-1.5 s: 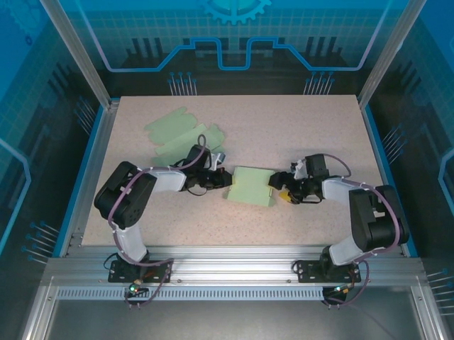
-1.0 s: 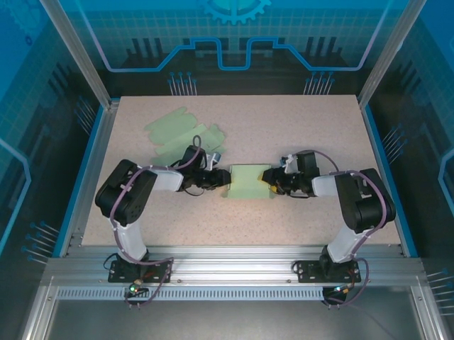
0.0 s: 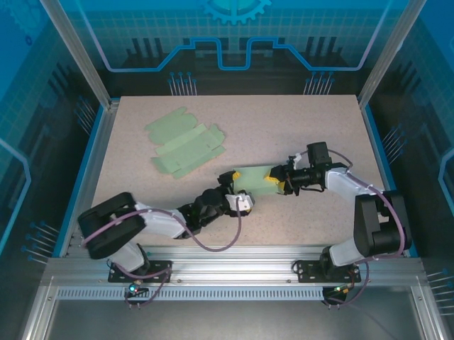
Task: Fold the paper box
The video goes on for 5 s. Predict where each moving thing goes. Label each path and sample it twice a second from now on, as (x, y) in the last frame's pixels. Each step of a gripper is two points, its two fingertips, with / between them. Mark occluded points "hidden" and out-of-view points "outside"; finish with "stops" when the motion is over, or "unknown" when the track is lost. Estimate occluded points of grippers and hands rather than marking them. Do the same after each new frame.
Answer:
light green paper box: (255, 181) (254, 178) (252, 175) (243, 172) (241, 171) (244, 175) (246, 178) stops
robot's left gripper: (240, 175)/(249, 199) (240, 174)/(245, 186) (234, 172)/(239, 185) (238, 175)/(243, 187) (234, 169)/(243, 189) (230, 172)/(239, 187) (212, 165)/(228, 171) (216, 181)/(234, 181) (222, 178)/(239, 177) (230, 178)/(240, 176) (233, 176)/(238, 176)
robot's right gripper: (266, 179)/(269, 186) (267, 175)/(271, 184) (275, 167)/(284, 183) (279, 167)/(293, 177) (268, 161)/(284, 166) (258, 160)/(274, 164) (258, 169)/(275, 172) (257, 182)/(269, 186) (254, 180)/(265, 184) (251, 180)/(262, 185) (251, 180)/(261, 185)

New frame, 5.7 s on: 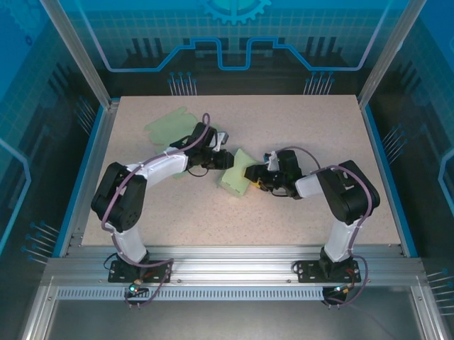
robot's left gripper: (228, 164)/(233, 164) (233, 160)/(238, 160) (238, 164)/(243, 164) (234, 154)/(241, 155) (230, 150)/(240, 152) (223, 147)/(241, 158) (226, 152)/(240, 169) (224, 158)/(235, 173) (224, 161)/(234, 174) (224, 161)/(233, 173) (230, 163)/(235, 173)
robot's right gripper: (242, 175)/(249, 180) (239, 176)/(245, 181) (243, 181)/(250, 185) (250, 187)/(260, 190) (259, 166)/(272, 166) (258, 149)/(270, 146) (254, 150)/(264, 146) (251, 151)/(259, 147) (249, 145)/(256, 141) (248, 147)/(256, 142) (259, 151)/(268, 146)

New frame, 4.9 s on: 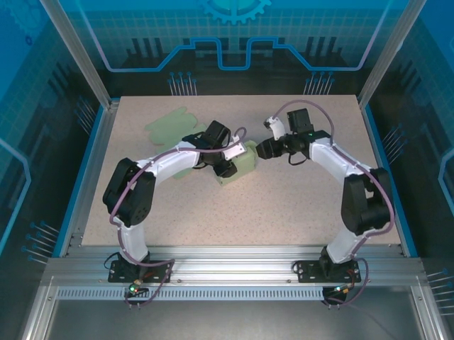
robot's left gripper: (227, 161)/(233, 171) (234, 165)/(238, 177) (235, 165)/(238, 177) (235, 165)/(239, 176) (236, 164)/(239, 175) (236, 163)/(239, 174) (235, 161)/(239, 173) (232, 155)/(241, 174) (220, 148)/(232, 163) (209, 161)/(216, 169) (216, 162)/(217, 163)
robot's right gripper: (256, 151)/(265, 146) (263, 157)/(271, 153) (262, 159)/(268, 156) (261, 153)/(263, 152) (262, 151)/(262, 151) (260, 149)/(260, 149) (261, 152)/(262, 152) (261, 157)/(262, 157) stops

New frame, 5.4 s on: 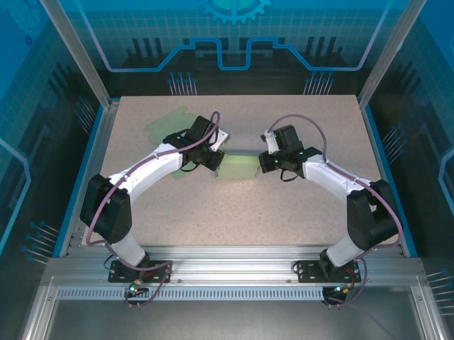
robot's left gripper: (218, 159)/(219, 160) (219, 165)/(221, 166) (218, 161)/(221, 162) (218, 160)/(219, 160) (217, 158)/(217, 158) (217, 157)/(217, 157) (217, 155)/(217, 155) (215, 163)/(216, 163) (213, 169)/(216, 169) (203, 152)/(217, 149) (214, 159)/(223, 156)

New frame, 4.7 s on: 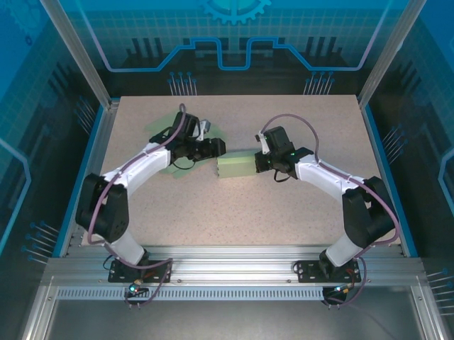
light green paper box: (238, 164) (236, 164) (239, 164) (240, 164) (240, 164) (245, 170) (249, 174) (262, 167) (282, 161) (279, 161) (274, 161)
robot's left gripper: (210, 154)/(224, 151) (216, 159)/(221, 157) (217, 158)/(222, 156) (218, 158)/(223, 156) (220, 157)/(221, 157) (223, 174)/(225, 174) (221, 184)/(231, 183) (241, 172)/(247, 171) (266, 163)/(271, 162) (245, 158)/(262, 154) (173, 159)/(190, 148)
robot's right gripper: (259, 159)/(259, 159) (257, 161)/(265, 159) (251, 152)/(268, 150) (252, 156)/(263, 158) (256, 156)/(262, 157) (261, 173)/(269, 173) (266, 178)/(282, 180) (264, 168)/(277, 170) (287, 156)/(300, 160) (282, 147)/(298, 151) (238, 155)/(253, 155)

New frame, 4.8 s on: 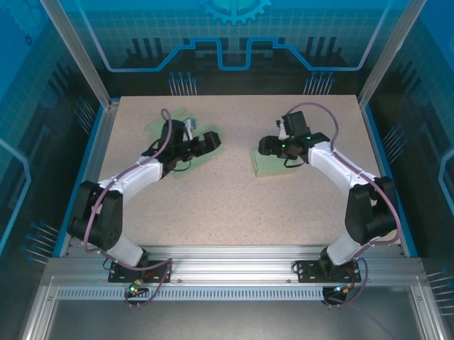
light green paper box: (274, 161) (276, 161) (290, 158) (296, 157) stops
flat green cardboard box blank: (184, 142) (184, 142) (185, 142) (195, 138) (206, 135) (205, 132) (207, 137) (210, 146) (212, 156) (216, 162) (220, 169)
robot's left gripper: (201, 148)/(219, 141) (149, 162)/(165, 148) (159, 167)/(171, 156) (184, 168)/(185, 166) (205, 164)/(206, 163) (208, 168)/(209, 155) (186, 138)/(203, 131) (175, 110)/(195, 124) (195, 122)/(200, 129) (203, 136)/(209, 142) (174, 121)/(193, 131)
robot's right gripper: (262, 148)/(279, 151) (227, 163)/(242, 162) (249, 163)/(264, 164) (238, 160)/(254, 166) (218, 154)/(232, 162) (224, 151)/(224, 151) (236, 145)/(236, 145) (245, 151)/(245, 151) (248, 146)/(248, 145) (256, 139)/(257, 138) (247, 139)/(247, 138)

